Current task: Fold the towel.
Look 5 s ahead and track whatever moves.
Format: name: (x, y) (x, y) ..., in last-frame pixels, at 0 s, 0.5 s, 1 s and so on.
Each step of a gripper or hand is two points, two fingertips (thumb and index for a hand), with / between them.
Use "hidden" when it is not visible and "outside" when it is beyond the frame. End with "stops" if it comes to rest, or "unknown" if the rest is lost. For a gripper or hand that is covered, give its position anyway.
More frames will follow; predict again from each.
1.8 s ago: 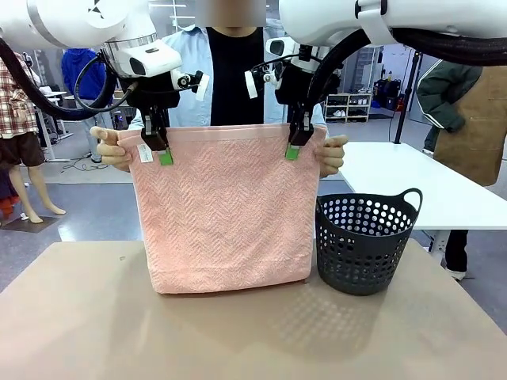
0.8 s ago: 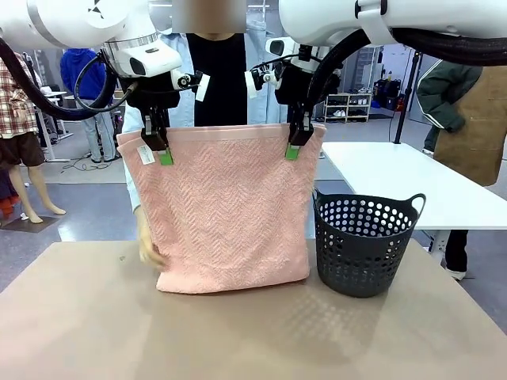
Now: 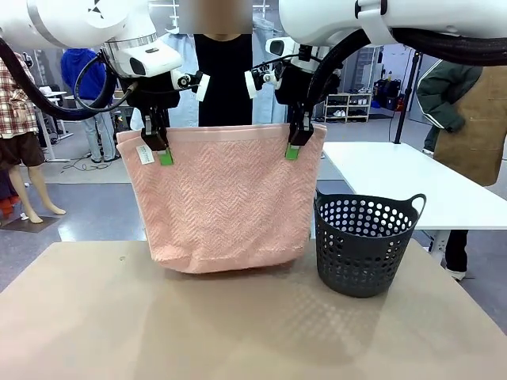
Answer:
pink towel: (224, 196) (224, 165) (224, 166) (224, 175) (224, 180) (224, 179) (223, 176) (224, 170) (224, 170) (226, 173) (223, 184)
hand on the left: outside (139, 115)/(145, 121) (130, 120)/(131, 130) (121, 126)/(117, 142) (119, 129)/(116, 152) (119, 130)/(132, 144) (120, 129)/(132, 142) (121, 126)/(133, 138) (120, 129)/(134, 140) (120, 130)/(135, 142) (127, 150)/(140, 158)
hand on the right: outside (315, 109)/(312, 119) (321, 118)/(320, 128) (326, 127)/(326, 139) (326, 128)/(315, 144) (324, 127)/(311, 140) (322, 126)/(310, 139) (319, 122)/(310, 136) (321, 124)/(310, 137) (322, 130)/(312, 139) (311, 151)/(299, 157)
robot's left gripper: (169, 161)/(169, 160) (169, 161)/(169, 160) (169, 161)/(169, 160) (169, 161)/(169, 160) (169, 161)/(169, 160) (169, 161)/(169, 160) (166, 165)/(171, 152) (161, 149)/(168, 130) (141, 98)/(144, 75) (91, 106)/(90, 86) (5, 138)/(0, 124)
robot's right gripper: (290, 156)/(290, 158) (290, 156)/(290, 157) (290, 156)/(290, 157) (290, 156)/(290, 157) (290, 156)/(290, 157) (290, 156)/(290, 157) (288, 147)/(292, 161) (288, 132)/(293, 149) (300, 78)/(301, 98) (361, 87)/(361, 97) (418, 124)/(417, 129)

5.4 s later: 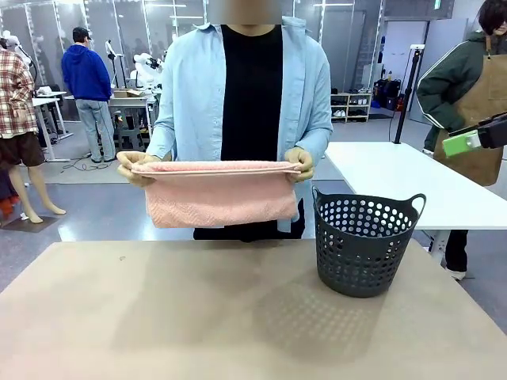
pink towel: (220, 192) (210, 224) (208, 255) (210, 275) (213, 281) (226, 282) (234, 286) stops
hand on the left: (132, 166)/(143, 170) (127, 216)/(130, 223) (141, 243)/(136, 247) (163, 251)/(154, 253) (188, 240)/(181, 244) (236, 247)/(231, 252) (226, 241)/(221, 246) (213, 228)/(206, 233) (227, 222)/(219, 229) (261, 215)/(256, 221) (307, 188)/(304, 213)
hand on the right: (301, 168)/(289, 171) (283, 209)/(285, 220) (271, 238)/(280, 245) (262, 257)/(276, 260) (255, 263)/(270, 270) (257, 261)/(269, 272) (253, 266)/(268, 274) (280, 250)/(285, 259) (305, 222)/(303, 230) (303, 216)/(303, 222) (310, 192)/(309, 200)
robot's left gripper: outside outside outside outside outside outside outside outside outside (47, 175)/(39, 175) (124, 206)/(111, 218)

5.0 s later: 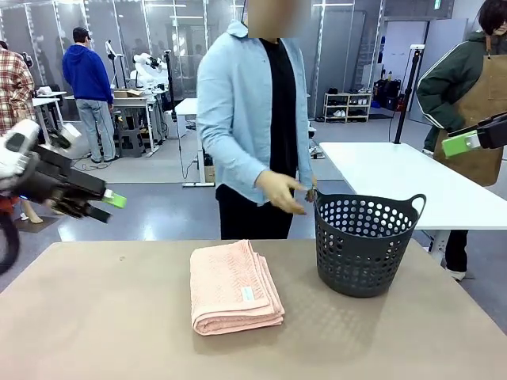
black perforated basket: (364, 243) (391, 235) (413, 183) (359, 152) (372, 147) (379, 147) stops
hand on the left: (307, 188)/(304, 213) (342, 191)/(339, 216) (379, 165)/(385, 185) (365, 149)/(361, 158) (338, 166)/(330, 177) (326, 199)/(315, 210) (339, 192)/(330, 202) (334, 199)/(322, 207) (278, 217)/(267, 222) (242, 226)/(236, 231) (228, 227)/(223, 233)
hand on the right: (310, 192)/(309, 200) outside outside outside (358, 131)/(351, 152) (363, 130)/(356, 153) (356, 132)/(352, 152) outside (311, 189)/(309, 196) (292, 207)/(292, 215) (291, 214)/(292, 222)
robot's left gripper: (124, 206)/(111, 218) (165, 228)/(150, 246) (167, 236)/(152, 254) (168, 235)/(152, 254) (181, 255)/(165, 274) (195, 259)/(180, 281) (203, 261)/(189, 284) (211, 261)/(198, 284) (216, 273)/(211, 281) (216, 273)/(212, 279) (216, 274)/(213, 278)

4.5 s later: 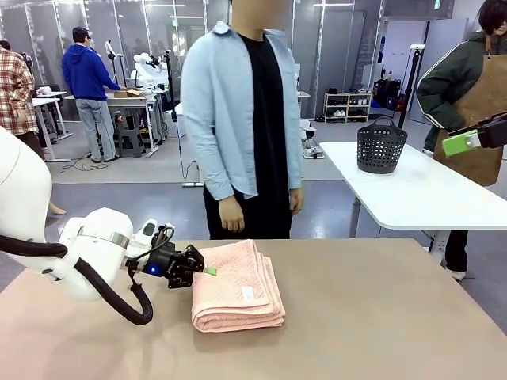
pink towel: (236, 288) (229, 288) (222, 288) (204, 294) (135, 304) (77, 310) (51, 310) stops
hand on the left: (242, 226)/(236, 231) (228, 227)/(223, 233) (214, 227)/(210, 235) (210, 229)/(208, 237) (219, 230)/(217, 238) (206, 230)/(203, 239) (195, 230)/(191, 239) stops
hand on the right: (292, 207)/(292, 215) (291, 214)/(292, 222) (290, 222)/(291, 230) (296, 226)/(297, 234) (300, 230)/(302, 238) (288, 232)/(290, 239) (281, 234)/(285, 241) (278, 233)/(282, 240) stops
robot's left gripper: (216, 273)/(212, 279) (216, 274)/(213, 278) (216, 274)/(213, 278) (188, 271)/(186, 275) (126, 281)/(123, 284) (67, 292)/(63, 294) (37, 289)/(30, 295) (38, 284)/(22, 298) (31, 281)/(10, 295) stops

